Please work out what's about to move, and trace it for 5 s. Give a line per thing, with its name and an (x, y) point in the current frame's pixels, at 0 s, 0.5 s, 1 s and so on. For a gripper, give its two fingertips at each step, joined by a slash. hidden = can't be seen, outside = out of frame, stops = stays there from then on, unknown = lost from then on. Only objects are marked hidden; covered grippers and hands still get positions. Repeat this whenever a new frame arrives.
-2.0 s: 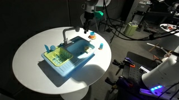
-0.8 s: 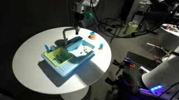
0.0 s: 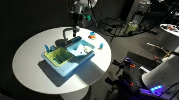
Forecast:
gripper: (74, 37)/(74, 37) (75, 39)/(75, 39) (75, 40)/(75, 40) (75, 41)/(75, 41) (73, 40)/(73, 40) (72, 40)/(72, 40) (70, 39)/(70, 39) (69, 39)/(69, 39) stops

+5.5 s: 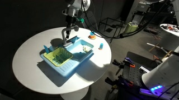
gripper: (68, 39)/(68, 39) (67, 38)/(67, 38) (67, 38)/(67, 38) (67, 38)/(67, 38) (66, 37)/(66, 37) (67, 36)/(66, 37) (72, 33)/(70, 35) (79, 30)/(76, 32) (87, 27)/(83, 29) (96, 25)/(92, 29) (104, 25)/(99, 29)

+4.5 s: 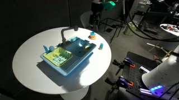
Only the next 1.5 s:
gripper: (97, 25)/(92, 29) (105, 25)/(100, 29) (107, 25)/(102, 30) (107, 25)/(102, 30)

